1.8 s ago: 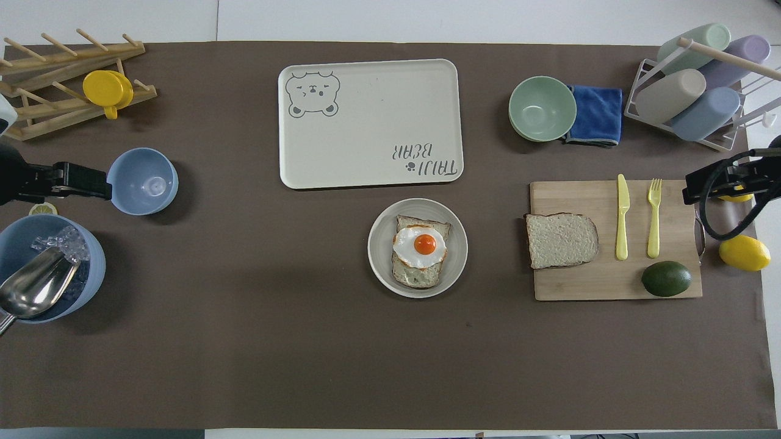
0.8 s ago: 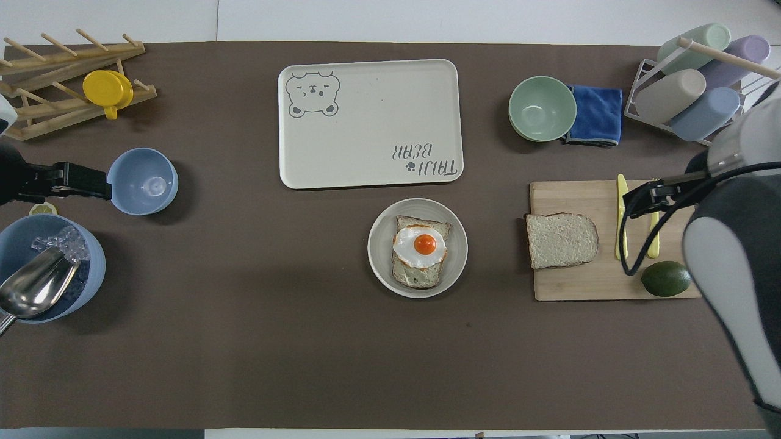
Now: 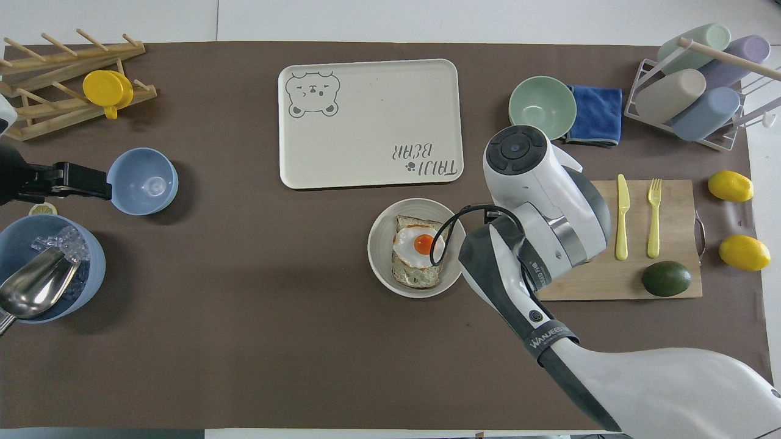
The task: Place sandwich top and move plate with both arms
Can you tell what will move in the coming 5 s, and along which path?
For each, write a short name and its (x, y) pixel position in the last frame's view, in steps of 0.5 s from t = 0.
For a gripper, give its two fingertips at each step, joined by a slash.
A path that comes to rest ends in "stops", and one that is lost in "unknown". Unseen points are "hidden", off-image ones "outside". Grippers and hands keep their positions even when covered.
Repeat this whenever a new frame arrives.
robot's left gripper: (103, 190)/(39, 194) (103, 190)/(39, 194) (104, 190)/(40, 194) (105, 190)/(40, 194) (105, 190)/(40, 194) (104, 190)/(40, 194) (104, 190)/(39, 194) (104, 190)/(39, 194) (107, 193)/(43, 197) (109, 197)/(46, 201) (124, 207)/(63, 211)
robot's right gripper: (554, 227)/(507, 228) (555, 239)/(509, 240) (557, 239)/(514, 243) (554, 241)/(522, 244) (548, 242)/(531, 244) (541, 244)/(535, 245) (482, 253)/(478, 254) (439, 251)/(435, 251) (415, 245)/(411, 244) (410, 248)/(402, 246) (416, 245)/(384, 235)

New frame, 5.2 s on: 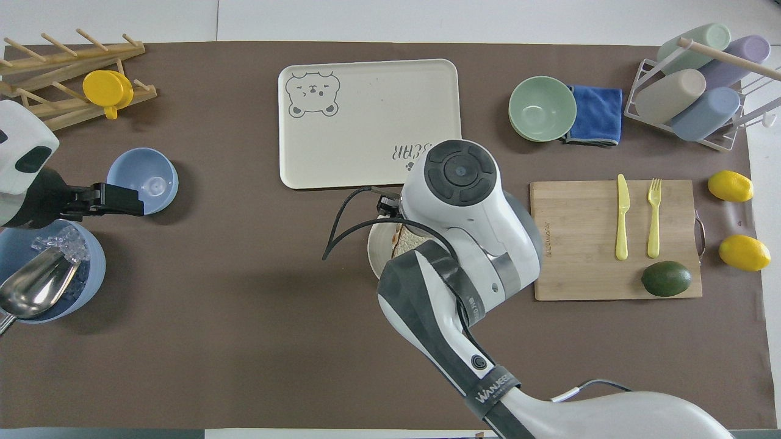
plain bread slice: (428, 250) (428, 250) (428, 250) (428, 250) (428, 250) (426, 249) (427, 249) (425, 238) (402, 176) (369, 119) (363, 104)
round white plate: (417, 248) (417, 248) (417, 248) (417, 248) (417, 248) (416, 248) (416, 248) (414, 238) (391, 178) (360, 123) (354, 108)
bread slice with fried egg: (420, 251) (420, 251) (420, 251) (420, 251) (420, 251) (419, 251) (419, 251) (418, 242) (394, 183) (363, 127) (358, 112)
robot's left gripper: (135, 206)/(76, 212) (241, 215)/(194, 224) (352, 233)/(309, 239) (375, 243)/(335, 246) (371, 240)/(341, 242) (369, 242)/(349, 242) (364, 243)/(360, 243) (370, 245)/(369, 245) (336, 181)/(335, 182) (308, 126)/(307, 126) (306, 118)/(305, 119)
robot's right gripper: (429, 232)/(394, 219) (554, 202)/(503, 191) (668, 221)/(609, 214) (693, 229)/(632, 224) (722, 220)/(658, 219) (759, 231)/(693, 229) (760, 215)/(694, 213) stops

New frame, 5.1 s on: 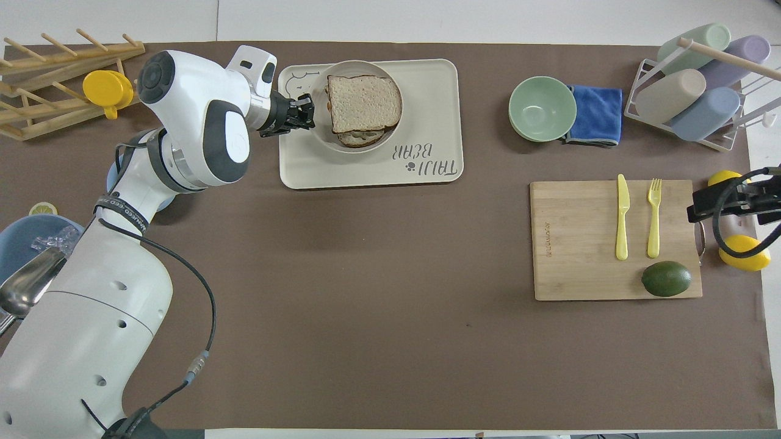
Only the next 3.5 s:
robot's left gripper: (309, 120)/(308, 121) (312, 122)/(306, 125) (312, 108)/(278, 127) (225, 99)/(183, 119) (121, 140)/(60, 157) (65, 187)/outside (102, 208)/(39, 216) (92, 207)/(25, 209)

